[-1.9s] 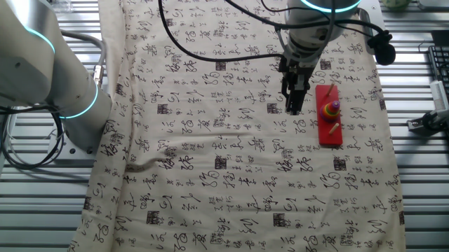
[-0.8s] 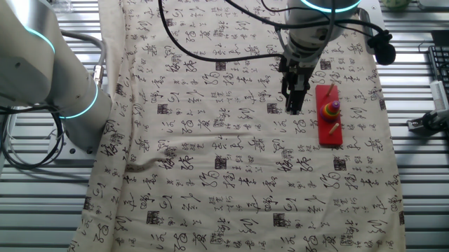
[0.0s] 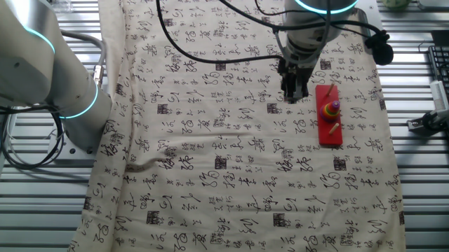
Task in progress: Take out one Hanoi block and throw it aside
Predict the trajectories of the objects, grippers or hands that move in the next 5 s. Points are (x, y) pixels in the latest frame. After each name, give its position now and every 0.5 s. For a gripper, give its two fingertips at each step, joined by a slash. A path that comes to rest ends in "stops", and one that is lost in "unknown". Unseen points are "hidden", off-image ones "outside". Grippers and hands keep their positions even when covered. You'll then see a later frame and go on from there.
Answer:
black two-finger gripper: (289, 102)/(299, 100) (288, 98)/(301, 97) (288, 98)/(302, 97) (293, 98)/(306, 97) (297, 98)/(310, 97) (301, 98)/(314, 97) (304, 100)/(318, 99) (312, 99)/(326, 99) (320, 98)/(333, 98) (324, 98)/(337, 97) (326, 100)/(339, 97)

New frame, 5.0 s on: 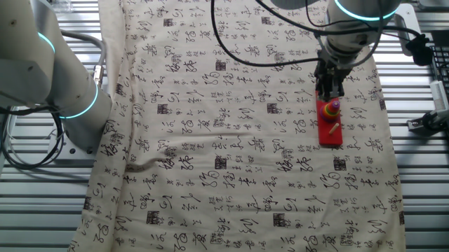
black two-finger gripper: (326, 100)/(339, 97) (328, 100)/(342, 97) (336, 102)/(350, 99) (337, 103)/(351, 99) (339, 104)/(353, 100) (340, 105)/(354, 101) stops

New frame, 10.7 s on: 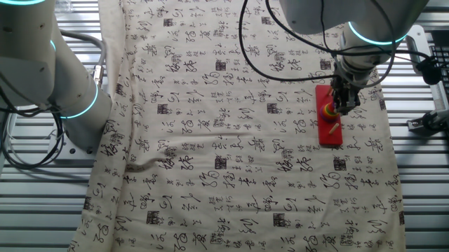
black two-finger gripper: (340, 113)/(346, 114) (340, 113)/(346, 114) (341, 112)/(350, 111) (342, 111)/(355, 107) stops

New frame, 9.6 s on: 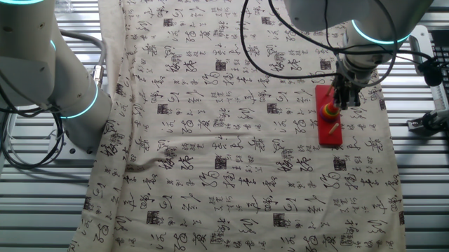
black two-finger gripper: (343, 109)/(356, 106) (343, 109)/(356, 105) (341, 109)/(355, 106) (336, 109)/(349, 106) (330, 110)/(343, 106) (326, 110)/(339, 106) (322, 109)/(335, 106) stops

